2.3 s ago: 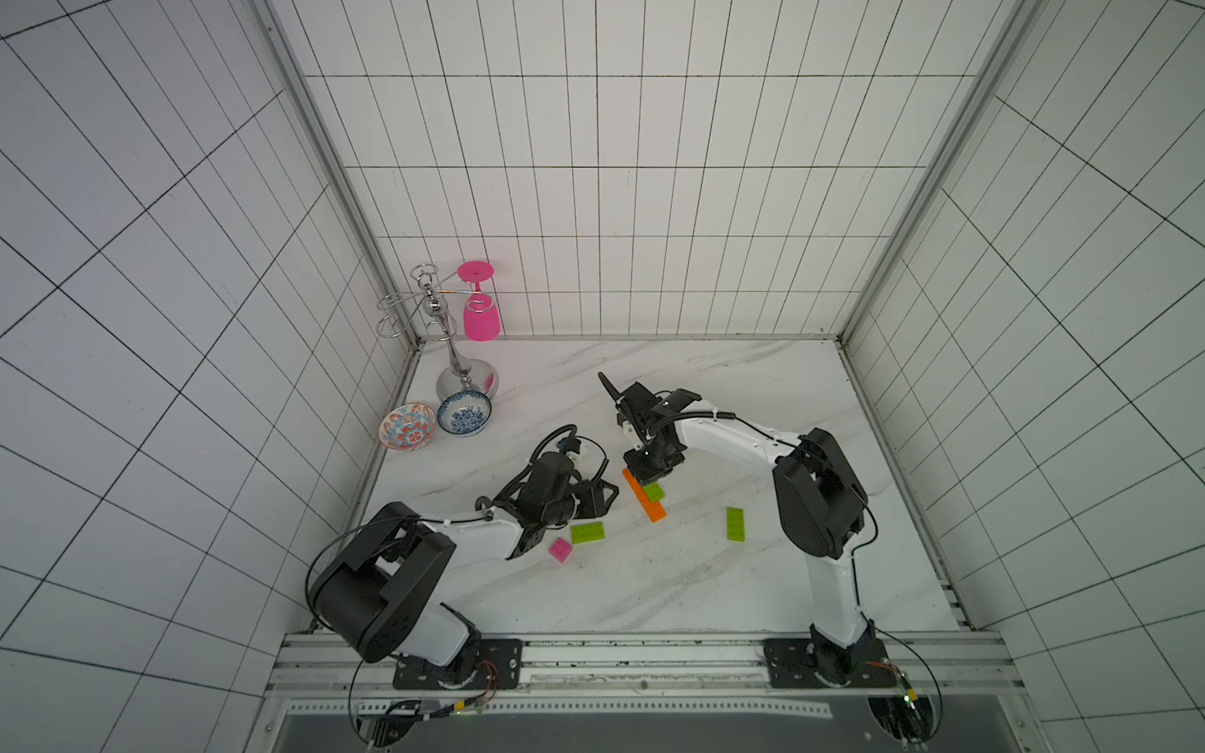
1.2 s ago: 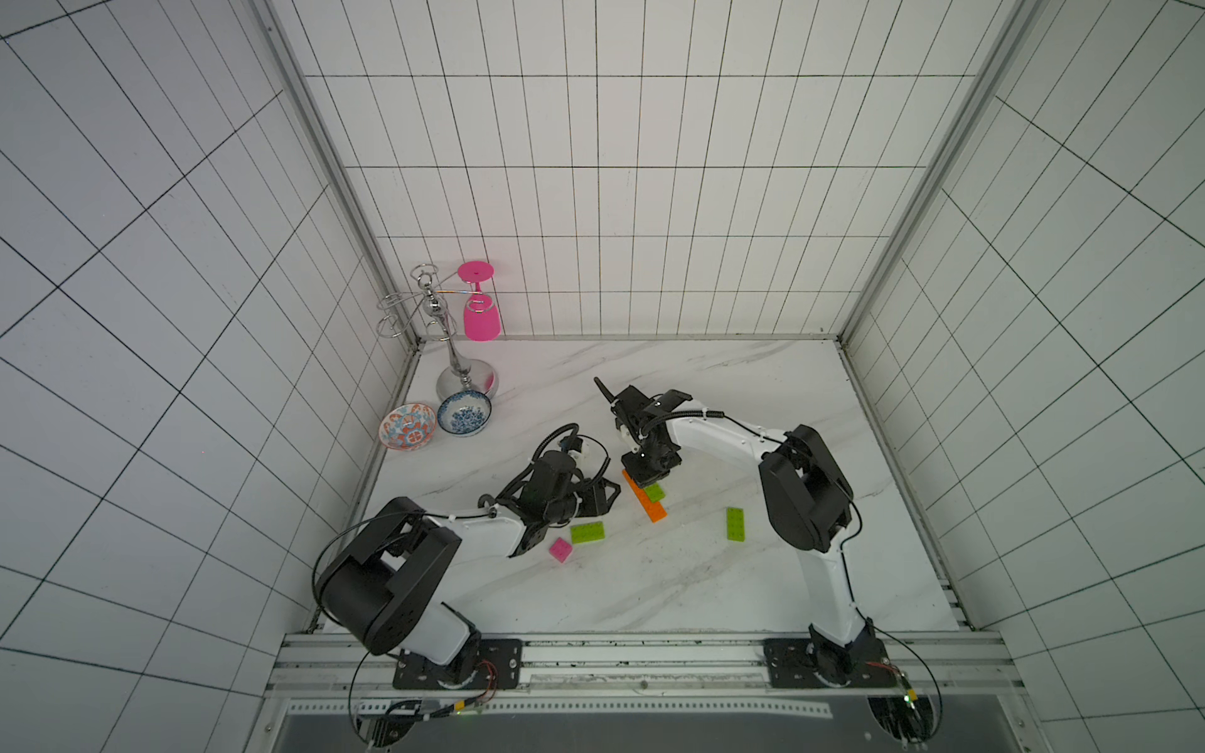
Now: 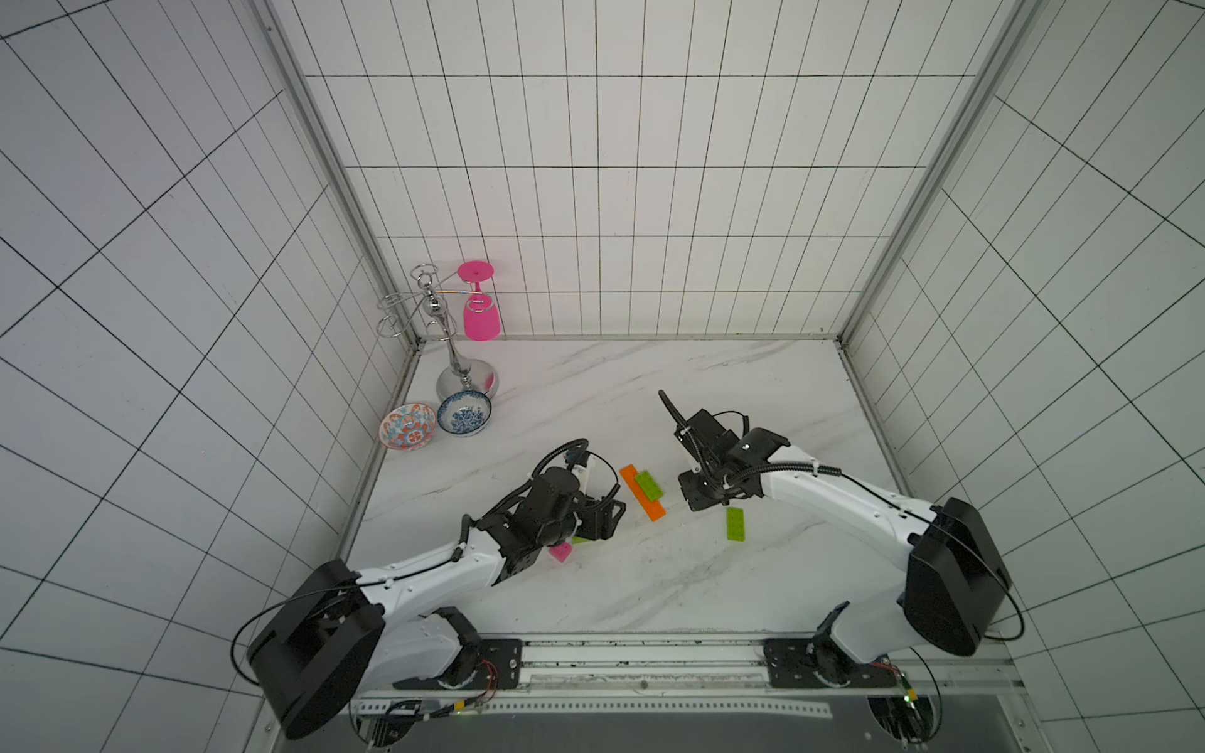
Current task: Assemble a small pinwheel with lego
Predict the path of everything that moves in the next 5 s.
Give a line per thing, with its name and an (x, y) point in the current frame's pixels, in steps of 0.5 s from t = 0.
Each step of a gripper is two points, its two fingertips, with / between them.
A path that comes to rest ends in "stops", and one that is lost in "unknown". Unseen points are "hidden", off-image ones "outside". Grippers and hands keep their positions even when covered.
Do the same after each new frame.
green lego brick: (587, 533) (587, 533) hidden (587, 533) (588, 535) (614, 530) (639, 527) hidden hidden hidden hidden
left gripper: (625, 506)/(612, 537) (572, 489)/(563, 520) (544, 486)/(540, 514) (544, 488)/(540, 516) (546, 487)/(542, 515) (560, 492)/(553, 519) (586, 496)/(573, 523) (592, 491)/(578, 519) (580, 484)/(567, 512) stops
right gripper: (682, 488)/(693, 510) (612, 542)/(625, 565) (572, 538)/(584, 559) (582, 521)/(591, 542) (588, 520)/(599, 540) (609, 517)/(622, 537) (626, 514)/(637, 534) (619, 517)/(627, 537) (606, 523)/(614, 542) stops

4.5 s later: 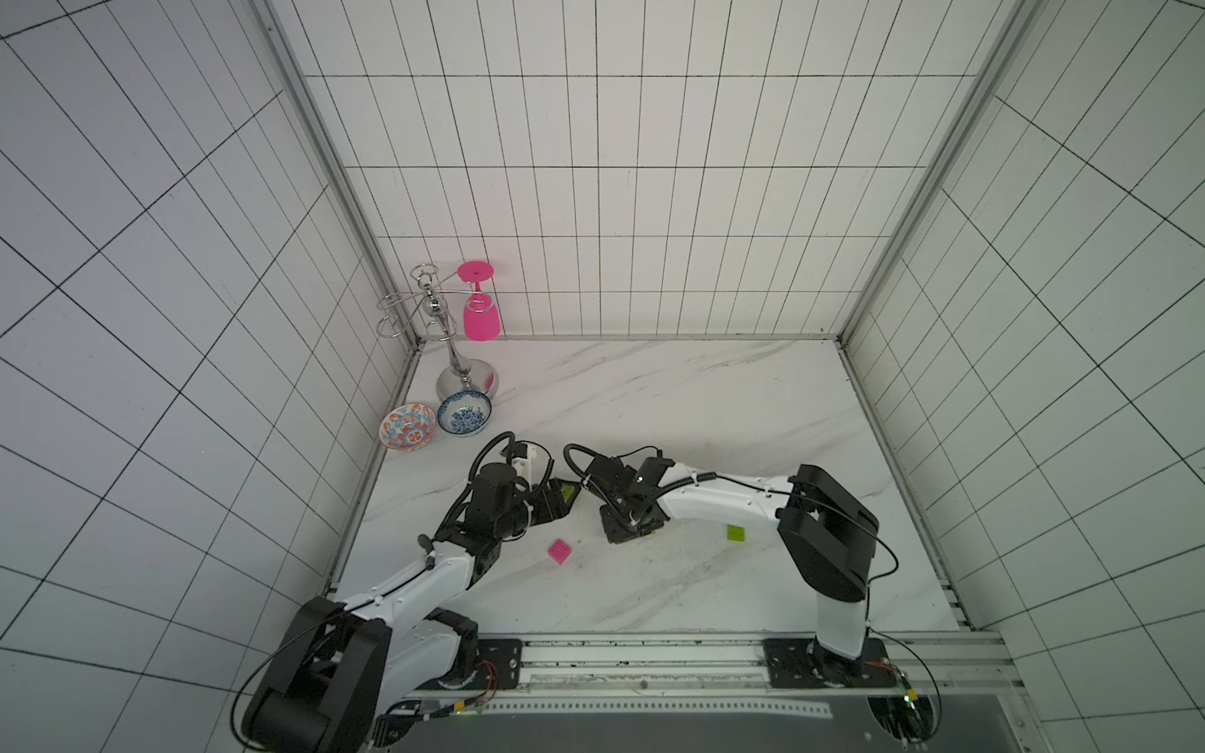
right gripper: (604, 523)/(614, 542) (606, 521)/(614, 540) (610, 518)/(618, 537) (610, 520)/(618, 539) (612, 528)/(621, 547) (612, 545)/(628, 563) (614, 547)/(634, 566) (616, 550)/(636, 570) (616, 550)/(635, 570) (616, 553)/(636, 575) (616, 525)/(636, 544)

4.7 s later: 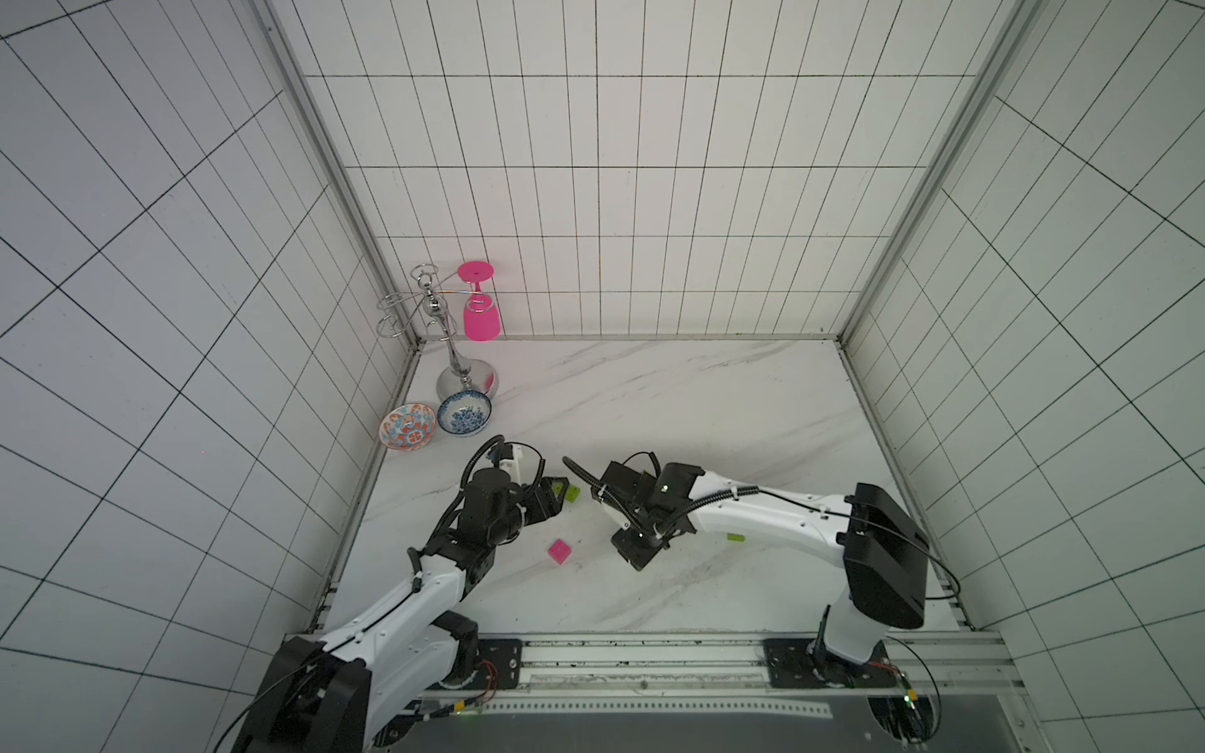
left gripper: (567, 480)/(559, 510) (578, 470)/(569, 498) (589, 460)/(580, 486) (598, 463)/(588, 491) (602, 467)/(593, 497) (601, 467)/(593, 497) (599, 467)/(592, 497) (598, 467)/(590, 498) (592, 469)/(584, 500) (583, 471)/(577, 501) (579, 471)/(573, 502)
right gripper: (618, 550)/(638, 570) (615, 508)/(635, 527) (612, 466)/(631, 483) stops

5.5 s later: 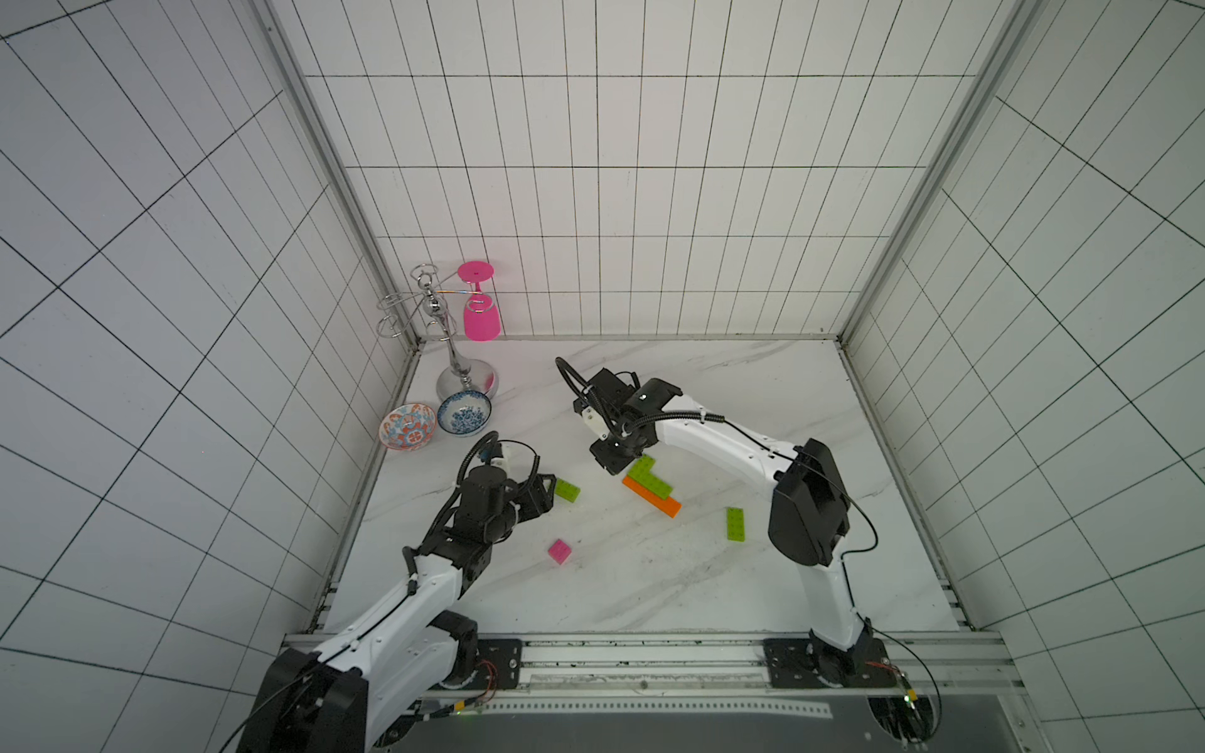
green lego brick: (563, 489) (563, 489) (563, 489) (563, 489) (563, 488) (569, 492) (599, 490) (612, 482) stops
left gripper: (554, 476)/(550, 506) (531, 482)/(529, 510) (533, 482)/(529, 510) (533, 482)/(529, 510) (533, 482)/(531, 510) (539, 486)/(534, 513) (569, 491)/(557, 520) (587, 491)/(575, 521) stops
right gripper: (595, 457)/(614, 474) (559, 476)/(580, 491) (559, 476)/(580, 491) (559, 479)/(580, 494) (556, 482)/(578, 497) (561, 485)/(584, 501) (593, 484)/(617, 501) (605, 476)/(630, 493) stops

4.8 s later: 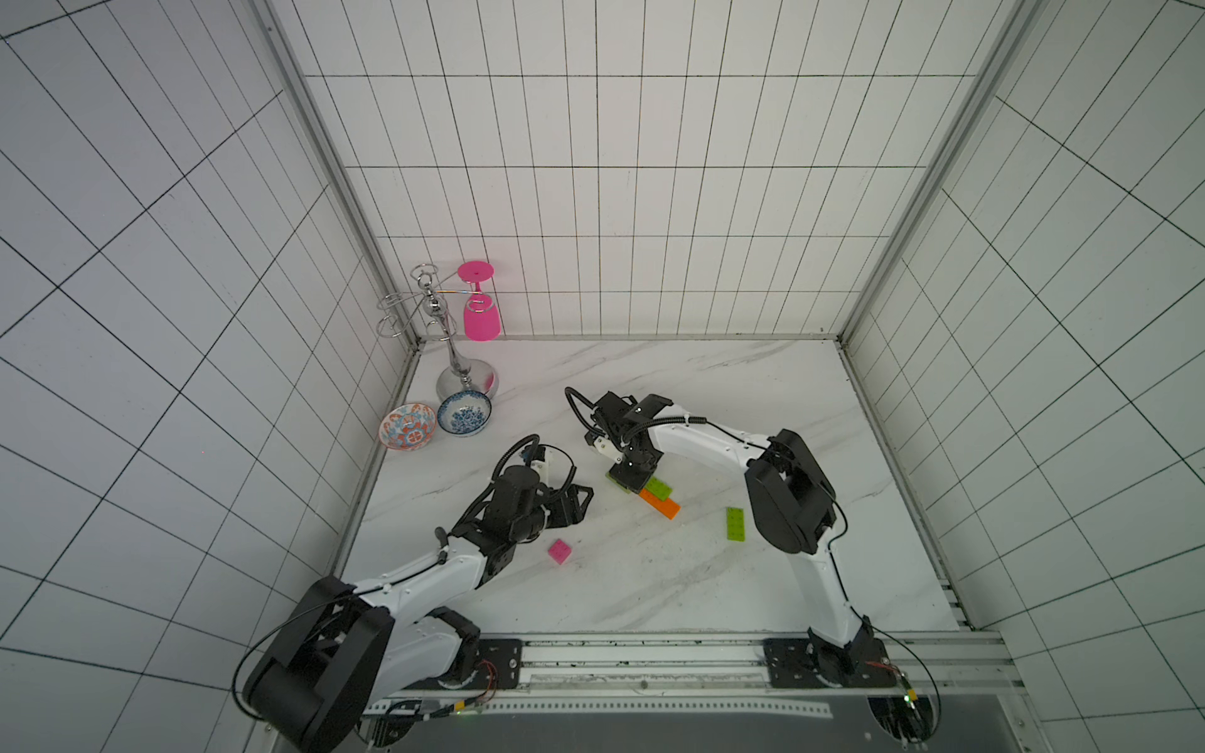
green lego brick: (736, 523) (736, 523) (736, 523) (736, 523) (736, 523) (729, 530) (721, 539) (701, 553) (685, 565) hidden hidden
left gripper: (593, 489)/(580, 520) (593, 489)/(580, 520) (593, 476)/(582, 508) (643, 506)/(627, 538) (688, 542)/(668, 572) (668, 523)/(650, 553) (640, 496)/(626, 529) (603, 480)/(593, 516) (577, 476)/(570, 514) (574, 478)/(567, 517) (576, 487)/(568, 524)
right gripper: (612, 476)/(635, 493) (612, 476)/(635, 493) (614, 469)/(636, 486) (689, 497)/(699, 519) (718, 520)/(743, 529) (713, 530)/(740, 537) (705, 540)/(733, 546) (684, 560)/(714, 561) (660, 578)/(682, 583) (641, 576)/(650, 596) (633, 564)/(646, 584)

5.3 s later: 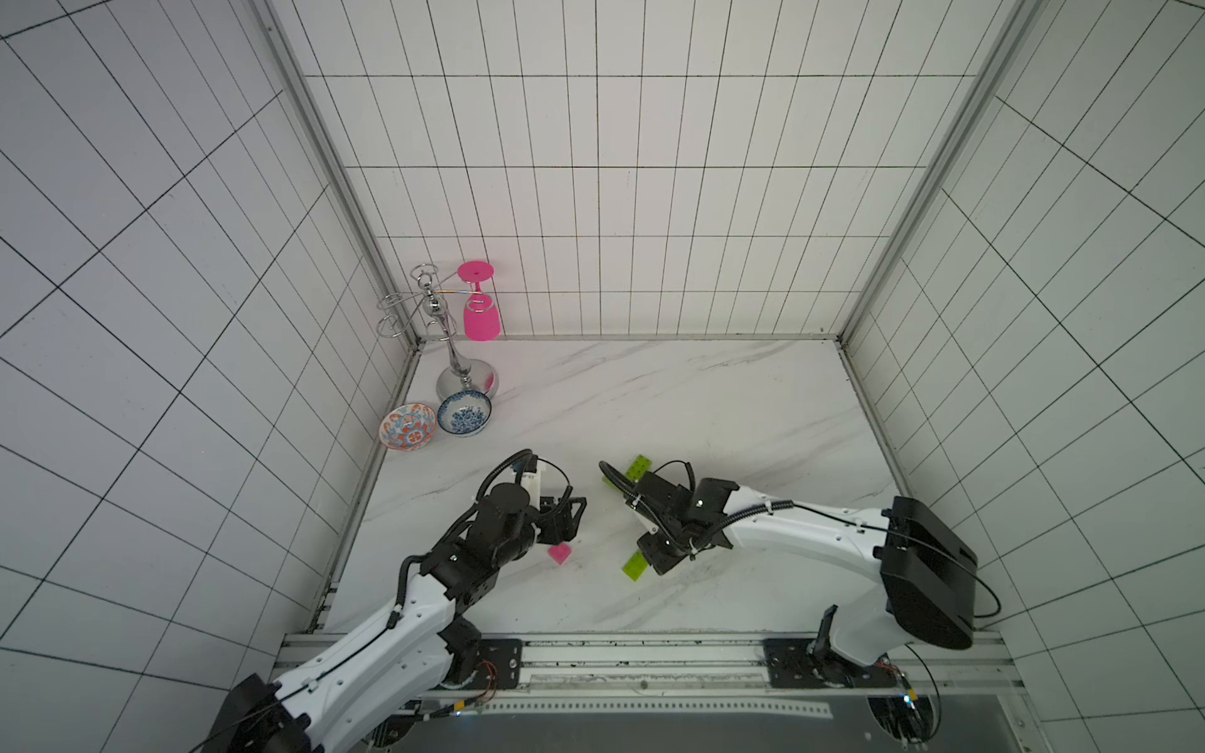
green lego brick: (638, 563) (638, 563) (638, 563) (636, 562) (634, 553) (633, 533) (631, 513) (631, 506) stops
right gripper: (642, 553)/(661, 574) (631, 548)/(651, 567) (626, 545)/(648, 564) (624, 544)/(647, 563) (622, 536)/(645, 554) (618, 515)/(643, 531) (615, 494)/(641, 508) (614, 487)/(641, 500) stops

